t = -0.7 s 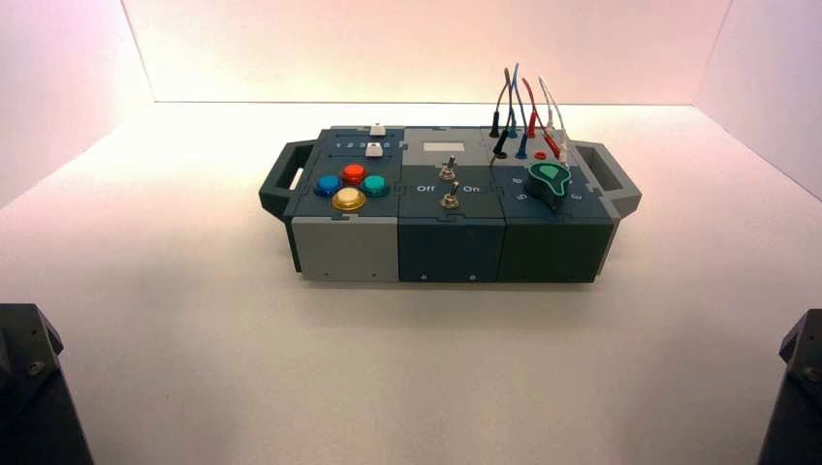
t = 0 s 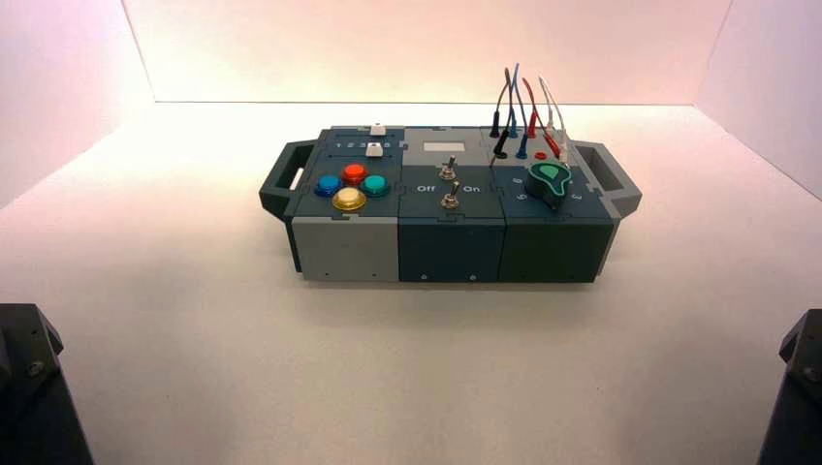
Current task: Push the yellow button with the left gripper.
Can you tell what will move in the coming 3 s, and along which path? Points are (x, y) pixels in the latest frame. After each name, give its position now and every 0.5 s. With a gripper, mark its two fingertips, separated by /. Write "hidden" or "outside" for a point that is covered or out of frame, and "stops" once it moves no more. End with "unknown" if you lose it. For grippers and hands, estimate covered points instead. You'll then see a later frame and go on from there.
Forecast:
robot's left gripper: outside outside (298, 85)/(298, 85) (345, 133)/(345, 133) (352, 160)/(352, 160) (353, 180)/(353, 180) (353, 179)/(353, 179)

